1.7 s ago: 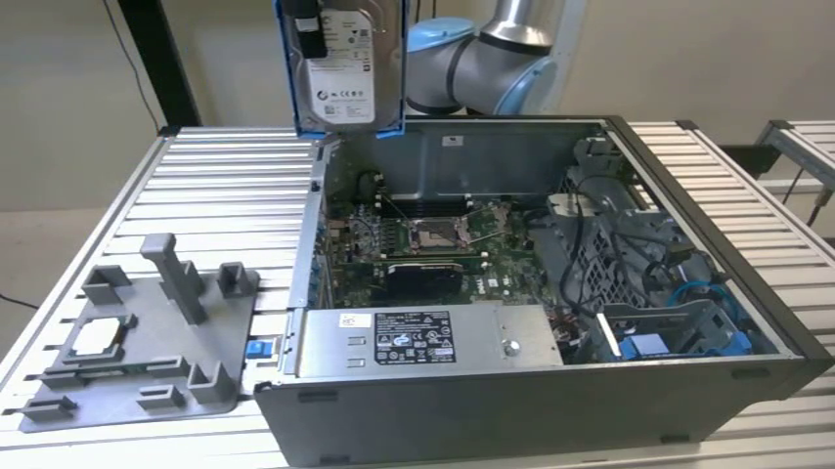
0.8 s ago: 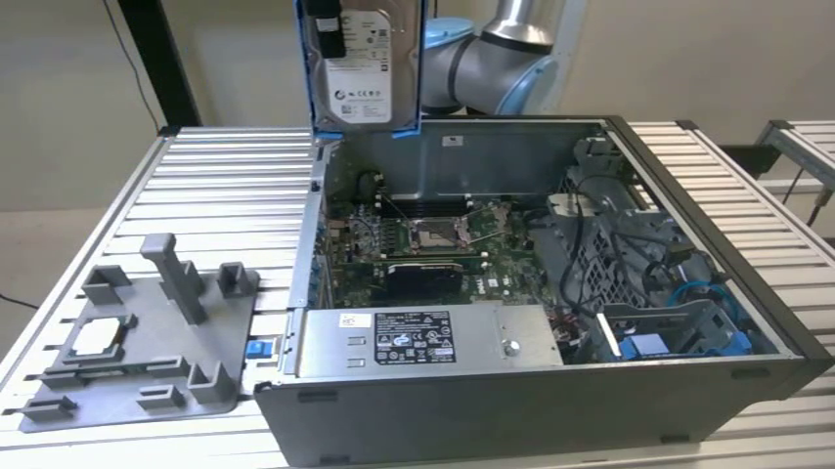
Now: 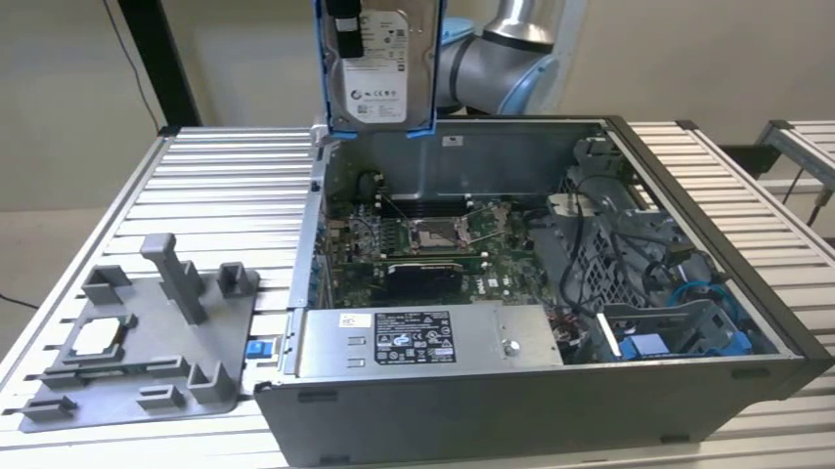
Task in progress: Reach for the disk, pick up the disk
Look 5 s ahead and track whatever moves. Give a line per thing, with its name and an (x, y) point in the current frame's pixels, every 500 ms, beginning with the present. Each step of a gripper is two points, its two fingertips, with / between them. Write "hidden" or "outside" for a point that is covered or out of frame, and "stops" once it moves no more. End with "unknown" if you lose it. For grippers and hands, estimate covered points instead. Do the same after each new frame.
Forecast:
hard disk in blue caddy: (381, 52) (392, 51) (402, 51) (412, 51) (422, 51) (432, 51) (441, 51) (449, 51) stops
black robot gripper: (351, 56)/(354, 48) (362, 55)/(364, 47) (374, 55)/(375, 47) (384, 55)/(385, 47) (395, 55)/(395, 47) (406, 55)/(406, 47) (414, 55)/(414, 47) (421, 55)/(421, 47) stops

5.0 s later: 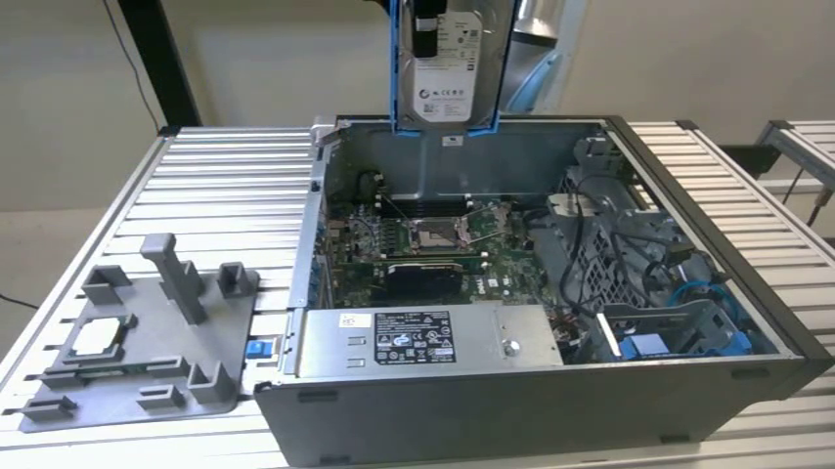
hard disk in blue caddy: (453, 51) (459, 51) (466, 51) (474, 51) (480, 52) (486, 54) (491, 57) (496, 60) (501, 64) (506, 68) (513, 73)
black robot gripper: (425, 55)/(425, 47) (432, 55)/(432, 47) (439, 55)/(439, 48) (446, 57)/(446, 49) (452, 58)/(451, 50) (457, 59)/(456, 51) (463, 62)/(462, 54) (469, 65)/(467, 57) (472, 69)/(471, 61) (476, 73)/(475, 65) (483, 79)/(481, 70)

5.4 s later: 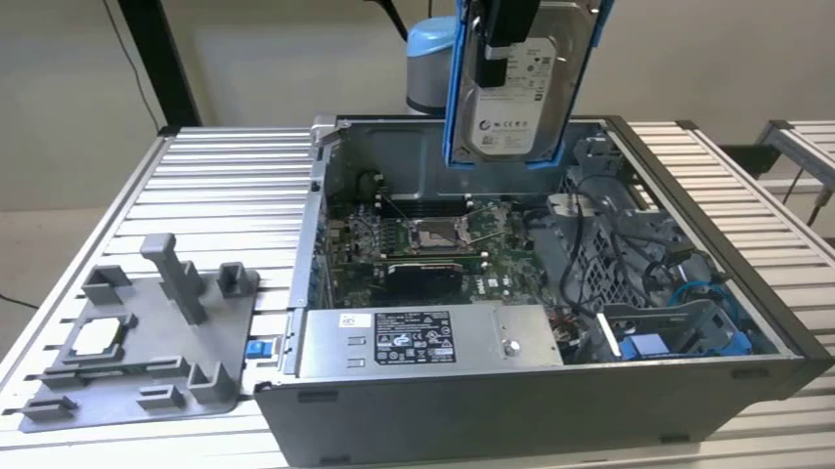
hard disk in blue caddy: (519, 79) (527, 86) (536, 92) (544, 98) (552, 103) (559, 108) (567, 112) (574, 117) (582, 121) (597, 128) (612, 135)
black robot gripper: (489, 85)/(487, 76) (497, 91)/(495, 82) (506, 97)/(503, 88) (514, 103)/(511, 94) (523, 108)/(519, 99) (530, 113)/(526, 104) (537, 117)/(533, 108) (545, 122)/(540, 112) (552, 126)/(547, 116) (567, 134)/(561, 123) (582, 141)/(576, 130)

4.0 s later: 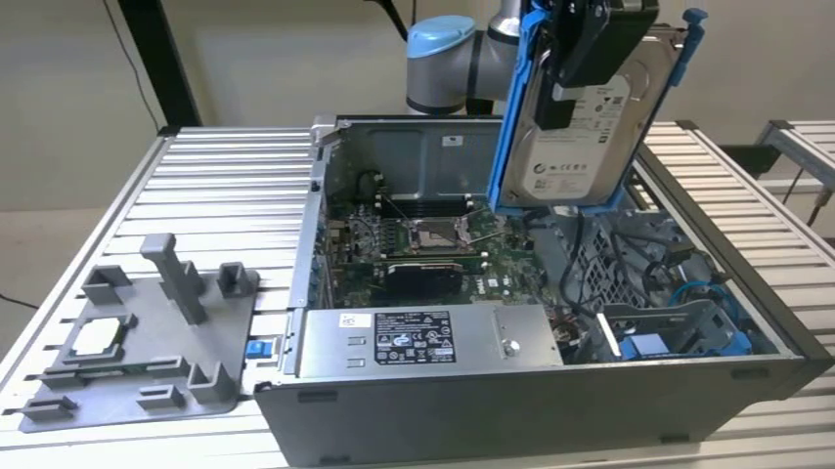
hard disk in blue caddy: (582, 121) (597, 128) (612, 135) (626, 142) (639, 149) (649, 155) (661, 162) (675, 171) (695, 174) (718, 176) (738, 179)
black robot gripper: (552, 126)/(547, 116) (567, 134)/(561, 123) (582, 141)/(576, 130) (596, 148)/(590, 137) (609, 155)/(602, 143) (619, 162)/(611, 150) (630, 170)/(622, 157) (644, 178)/(636, 165) (665, 181)/(656, 168) (688, 183)/(679, 170) (709, 186)/(699, 173)

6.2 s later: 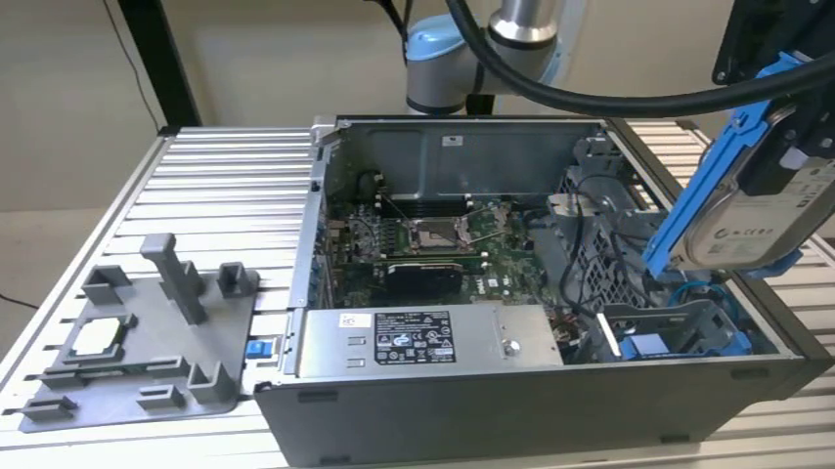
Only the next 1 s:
black robot gripper: (759, 193)/(748, 180) (770, 195)/(757, 182) (776, 197)/(763, 184)

